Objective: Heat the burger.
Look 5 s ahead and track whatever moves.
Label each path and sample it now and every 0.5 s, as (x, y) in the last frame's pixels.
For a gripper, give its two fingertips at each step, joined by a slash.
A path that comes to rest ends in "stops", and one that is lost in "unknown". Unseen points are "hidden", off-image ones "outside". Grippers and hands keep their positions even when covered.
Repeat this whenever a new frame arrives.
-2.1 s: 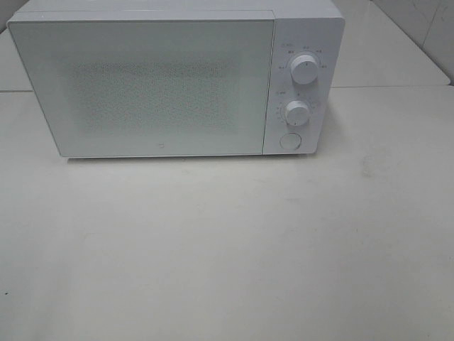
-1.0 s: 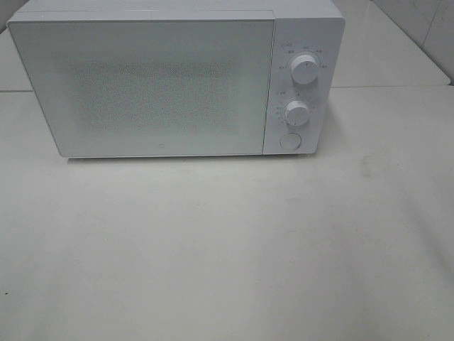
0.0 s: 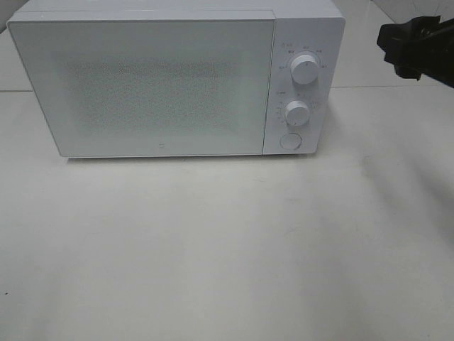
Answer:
black robot gripper: (382, 38)/(384, 38) (369, 80)/(372, 80) (329, 128)/(332, 128) (312, 153)/(314, 153) (316, 151)/(318, 153) (327, 149)/(328, 152) (327, 154)/(327, 157) (311, 153)/(311, 156) (300, 146)/(300, 149) (294, 141)/(294, 144) (290, 140)/(290, 143)

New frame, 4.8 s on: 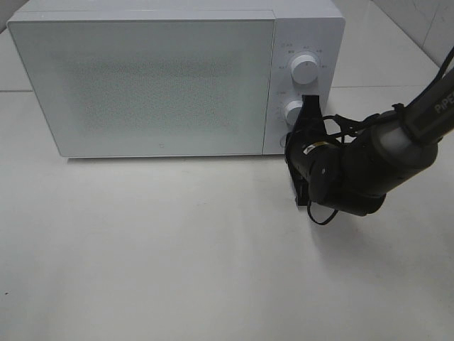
white microwave door: (152, 88) (152, 88) (152, 88) (148, 102) (110, 146) (90, 161) (82, 167) stops
black robot gripper: (292, 140)/(292, 143) (289, 141)/(289, 143) (289, 139)/(289, 142) (286, 139)/(286, 142) (285, 139)/(285, 142) (286, 138)/(286, 141) (285, 139)/(285, 142) (288, 145)/(289, 148) (293, 154)/(294, 156) (291, 174)/(293, 176) (295, 197)/(297, 199)

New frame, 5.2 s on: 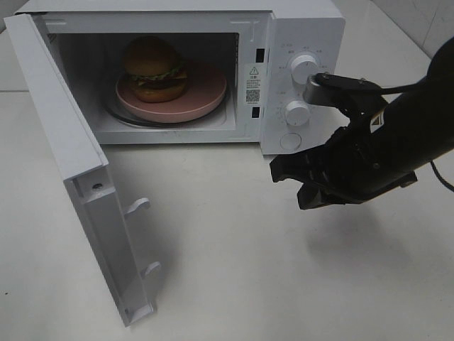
black robot gripper: (299, 205)/(302, 207) (311, 202)/(314, 204) (326, 193)/(328, 193) (317, 173)/(320, 172) (275, 150)/(278, 148) (230, 135)/(231, 129) (202, 135)/(198, 117) (189, 141)/(183, 110) (178, 139)/(173, 108) (174, 137)/(170, 107) (173, 130)/(170, 111)

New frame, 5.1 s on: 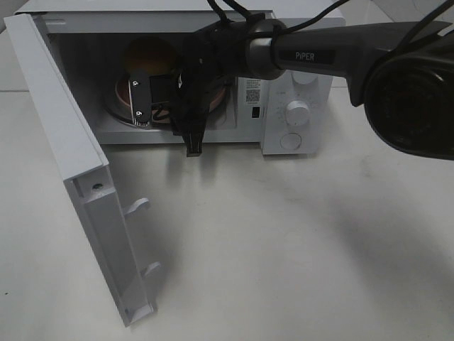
pink plate: (171, 91) (171, 91) (171, 92) (173, 98) (173, 98) (174, 98) (182, 104) (212, 113) (252, 124) (299, 142) (351, 151)
burger: (154, 70) (154, 70) (153, 71) (151, 79) (149, 80) (147, 80) (151, 86) (181, 90) (222, 94) (263, 107) (313, 107)
black robot gripper: (172, 128)/(170, 112) (171, 121)/(170, 116) (172, 122)/(172, 117) (179, 130)/(178, 124) (187, 133)/(184, 125) (194, 134)/(192, 126) (212, 145)/(209, 136) (248, 156)/(245, 145) (290, 175)/(285, 161) (333, 204)/(326, 187) (384, 220)/(377, 200)

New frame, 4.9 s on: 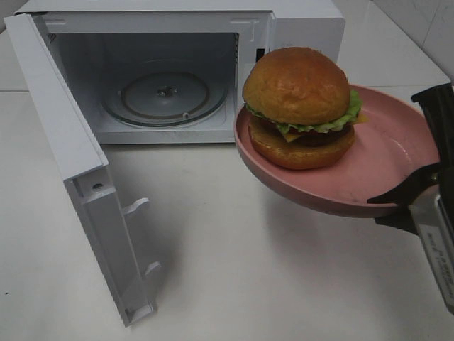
pink plate: (340, 151) (394, 151) (443, 122) (453, 123) (453, 142) hidden hidden hidden hidden (453, 217) (453, 217)
burger: (301, 108) (360, 105) (426, 76) (453, 67) hidden hidden hidden hidden hidden hidden hidden
black robot gripper: (375, 220)/(367, 201) (421, 217)/(416, 197) (444, 195)/(448, 173) outside outside outside (453, 210)/(453, 195) (453, 220)/(453, 207) (450, 220)/(450, 207) (445, 220)/(447, 207) (436, 213)/(440, 196)

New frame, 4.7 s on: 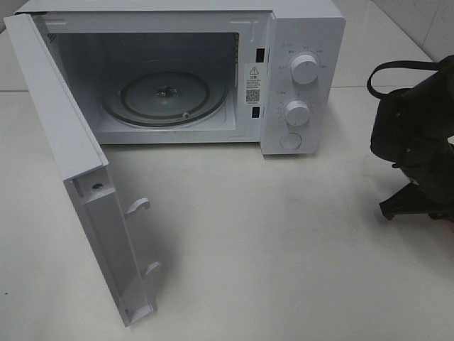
black robot gripper: (443, 220)/(445, 207) (431, 209)/(436, 189) (417, 194)/(424, 166) (406, 176)/(413, 154) (403, 165)/(409, 148) (421, 178)/(428, 159) outside outside outside outside outside

